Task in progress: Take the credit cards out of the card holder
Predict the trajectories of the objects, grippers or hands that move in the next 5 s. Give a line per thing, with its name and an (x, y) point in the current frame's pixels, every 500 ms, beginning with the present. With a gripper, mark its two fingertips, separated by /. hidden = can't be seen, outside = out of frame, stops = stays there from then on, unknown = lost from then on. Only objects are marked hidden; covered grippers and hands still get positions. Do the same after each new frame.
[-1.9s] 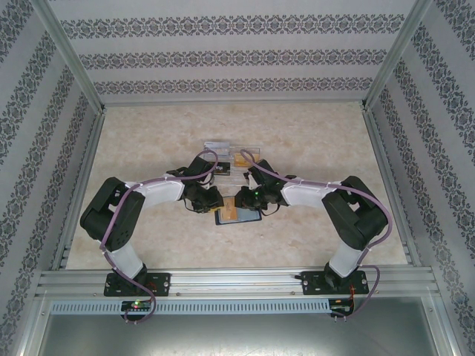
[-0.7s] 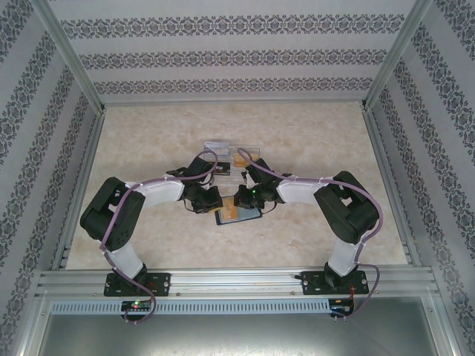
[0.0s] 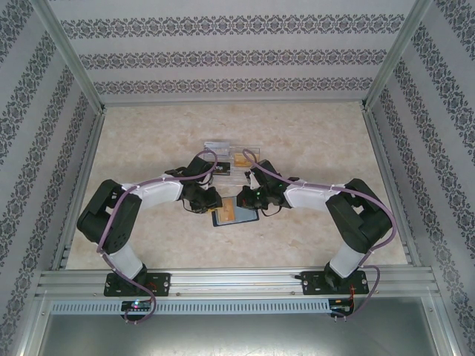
dark blue card holder: (235, 210) (235, 210) (235, 210) (235, 210) (236, 210) (237, 211) (237, 210) (238, 209) (239, 209) (246, 209) (255, 207)
orange credit card: (227, 209) (227, 209) (228, 209) (228, 209) (230, 209) (231, 209) (232, 209) (233, 208) (234, 206) (243, 207) (253, 205)
pale pink credit card: hidden hidden hidden hidden hidden hidden hidden hidden (230, 209) (237, 210) (246, 208)
robot's left gripper: (217, 208)/(221, 206) (217, 207)/(221, 205) (218, 209)/(220, 208) (219, 209)/(220, 208) (218, 209)/(223, 207) (219, 208)/(222, 207) (219, 203)/(222, 202) (223, 208)/(224, 208) (222, 207)/(226, 205) (223, 185)/(230, 183) (221, 193)/(229, 190)
robot's right gripper: (236, 205)/(236, 205) (232, 207)/(235, 208) (231, 207)/(233, 208) (231, 208)/(233, 208) (232, 206)/(233, 206) (237, 206)/(237, 206) (236, 208)/(239, 209) (234, 208)/(237, 209) (235, 205)/(235, 205) (247, 203)/(247, 203) (253, 201)/(253, 201)

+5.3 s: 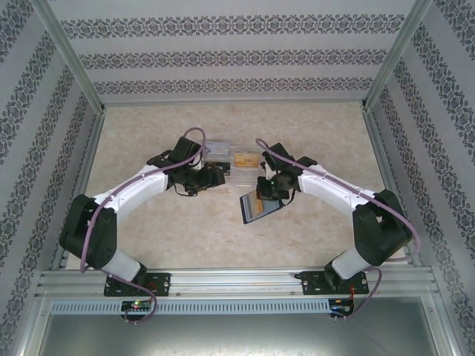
dark blue card holder: (261, 205) (247, 207) (240, 209) stops
orange credit card: (259, 202) (253, 203) (251, 181) (247, 158) stops
pale pink credit card: (252, 206) (238, 208) (232, 210) stops
robot's left gripper: (207, 188)/(223, 182) (206, 193)/(223, 186) (189, 192)/(212, 183) (160, 185)/(184, 174) (159, 186)/(183, 176) (159, 188)/(183, 178) (161, 189)/(185, 179) (163, 190)/(187, 180) (163, 192)/(186, 181) (165, 196)/(188, 185) (170, 200)/(191, 186)
robot's right gripper: (259, 198)/(259, 198) (247, 199)/(247, 199) (256, 181)/(256, 181) (247, 154)/(247, 154) (243, 154)/(243, 154) (244, 156)/(244, 156) (244, 157)/(244, 157) (241, 159)/(242, 152) (240, 159)/(249, 148) (237, 206)/(251, 202) (234, 210)/(246, 210)

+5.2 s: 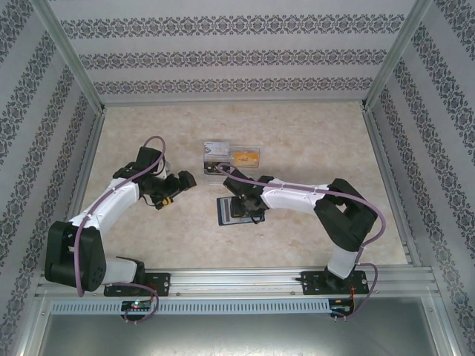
robot's left gripper: (174, 199)/(194, 186) (196, 204)/(213, 194) (220, 209)/(228, 205) (224, 211)/(231, 208) (225, 211)/(232, 208) (225, 211)/(231, 209) (227, 210)/(232, 209) (228, 208)/(233, 207) (231, 206)/(232, 206) (221, 205)/(221, 205) (233, 202)/(243, 198)
robot's right gripper: (235, 214)/(246, 214) (238, 214)/(246, 214) (238, 213)/(245, 214) (238, 213)/(244, 214) (239, 213)/(245, 214) (239, 213)/(245, 214) (239, 213)/(244, 214) (239, 213)/(245, 213) (242, 212)/(248, 213) (248, 202)/(256, 203) (260, 199)/(269, 202)

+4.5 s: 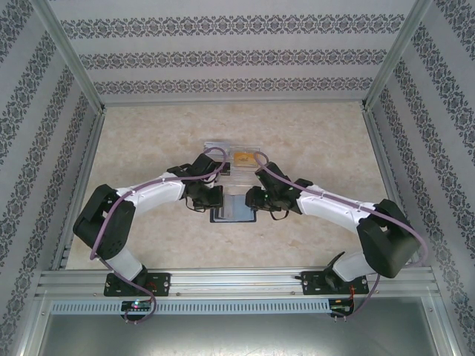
pale pink credit card: (227, 207) (232, 205) (240, 208) (240, 208) (239, 208) (238, 208) (238, 208) (238, 207) (236, 206) (219, 195) (216, 163)
robot's left gripper: (221, 205)/(221, 205) (233, 202)/(243, 198) (231, 200)/(242, 193) (226, 200)/(235, 194) (229, 205)/(236, 201) (230, 208)/(236, 204) (233, 206)/(237, 204) (233, 206)/(235, 205) (232, 204)/(232, 204) (214, 191)/(214, 191) (211, 162)/(211, 162)
robot's right gripper: (248, 202)/(257, 204) (260, 199)/(269, 202) (263, 200)/(270, 202) (245, 208)/(248, 208) (246, 210)/(249, 210) (244, 211)/(247, 212) (244, 211)/(247, 212) (244, 211)/(247, 212) (244, 211)/(247, 212) (242, 205)/(251, 206) (231, 169)/(243, 174)

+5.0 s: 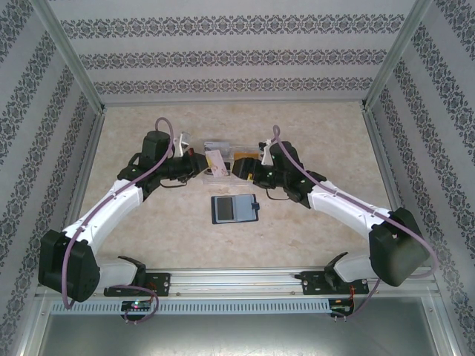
pale pink credit card: (216, 163) (218, 151) (216, 151) (222, 154) (216, 146) (214, 145) (215, 146) stops
robot's left gripper: (211, 163)/(211, 163) (213, 152)/(213, 152) (209, 154)/(209, 153) (169, 178)/(183, 164) (151, 184)/(172, 171) (151, 185)/(172, 172) (151, 186)/(172, 173) (153, 188)/(174, 174) (155, 188)/(175, 174) (161, 199)/(180, 185) (179, 206)/(198, 193)
robot's right gripper: (231, 169)/(243, 175) (225, 155)/(229, 160) (224, 154)/(224, 155) (230, 157)/(230, 157) (221, 146)/(221, 146) (222, 139)/(222, 139) (220, 140)/(220, 139) (223, 144)/(223, 144) (222, 143)/(225, 135) (221, 177)/(230, 168) (233, 204)/(245, 203)

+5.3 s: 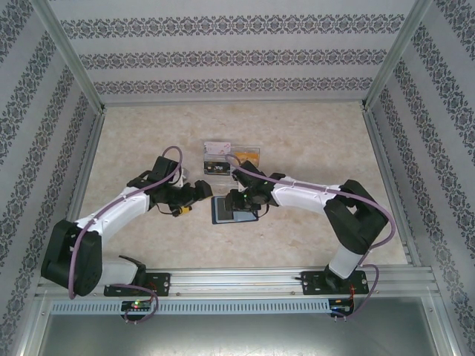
black credit card: (225, 208) (225, 208) (225, 208) (225, 208) (225, 208) (226, 208) (228, 207) (230, 205) (229, 205) (229, 205) (235, 200)
robot's left gripper: (193, 207)/(212, 195) (209, 204)/(220, 198) (219, 202)/(223, 199) (217, 204)/(221, 202) (217, 206)/(219, 205) (217, 206)/(219, 206) (217, 206)/(221, 205) (217, 205)/(220, 204) (221, 208)/(223, 207) stops
robot's right gripper: (227, 208)/(235, 208) (230, 201)/(233, 202) (230, 204)/(234, 204) (231, 205)/(234, 205) (230, 205)/(232, 206) (229, 205)/(232, 206) (231, 205)/(231, 205) (236, 201)/(236, 202) (235, 202)/(236, 202) (232, 201)/(234, 202) (240, 203)/(240, 203)

